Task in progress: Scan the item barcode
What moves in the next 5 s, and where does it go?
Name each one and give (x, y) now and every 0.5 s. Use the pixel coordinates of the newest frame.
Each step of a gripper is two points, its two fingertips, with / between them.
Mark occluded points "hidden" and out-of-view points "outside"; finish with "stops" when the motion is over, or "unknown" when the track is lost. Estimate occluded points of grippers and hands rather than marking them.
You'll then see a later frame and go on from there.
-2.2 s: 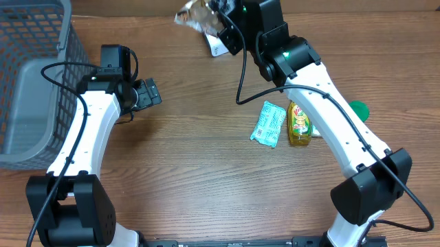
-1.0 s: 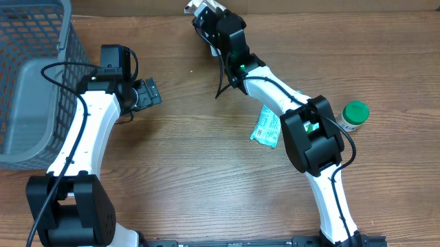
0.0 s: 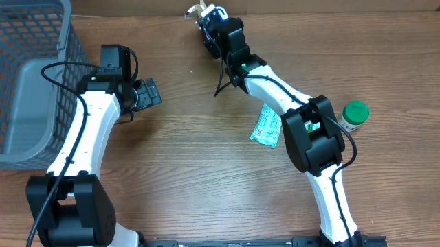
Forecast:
beige and brown snack pouch: (205, 14) (214, 62) (225, 106) (231, 119) (228, 122) stops
robot's right gripper: (221, 28)/(221, 28) (226, 42)/(226, 42) (234, 110)/(235, 110) (241, 118)/(243, 117) (235, 117)/(264, 113) (245, 103)/(275, 100) stops

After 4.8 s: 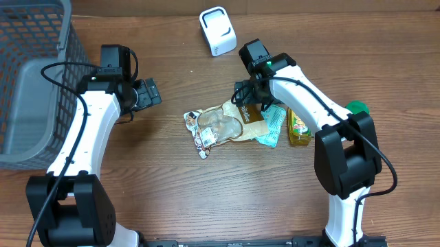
robot's left gripper: (122, 109)/(154, 97) (122, 109)/(153, 97) (122, 109)/(153, 97) (122, 109)/(153, 97) (122, 109)/(154, 97) (122, 109)/(153, 97) (127, 109)/(159, 97) (145, 125)/(179, 124) (147, 136)/(180, 134) (141, 145)/(171, 141) (142, 151)/(172, 149)

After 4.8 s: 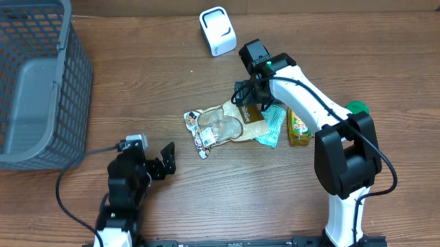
robot's left gripper: (141, 148)/(171, 145) (141, 153)/(171, 152) (138, 150)/(170, 152) (131, 143)/(166, 148) (127, 142)/(163, 147) stops
robot's right gripper: (246, 102)/(276, 99) (246, 102)/(275, 99) (246, 102)/(275, 99) (246, 102)/(275, 99) (246, 102)/(275, 99) (246, 102)/(275, 99) (246, 102)/(275, 99) (246, 102)/(276, 99) (246, 102)/(276, 99) (250, 73)/(287, 72) (279, 73)/(324, 71)

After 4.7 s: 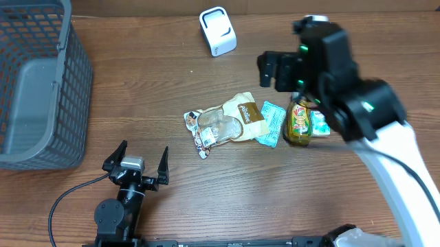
robot's right gripper: (259, 67)/(300, 66) (295, 98)/(342, 94) (313, 140)/(359, 138) (330, 179)/(373, 178) (334, 186)/(376, 186) (338, 177)/(381, 173) (324, 159)/(380, 142) (303, 148)/(351, 133) (289, 144)/(327, 129) (292, 146)/(328, 135) (299, 144)/(335, 135)

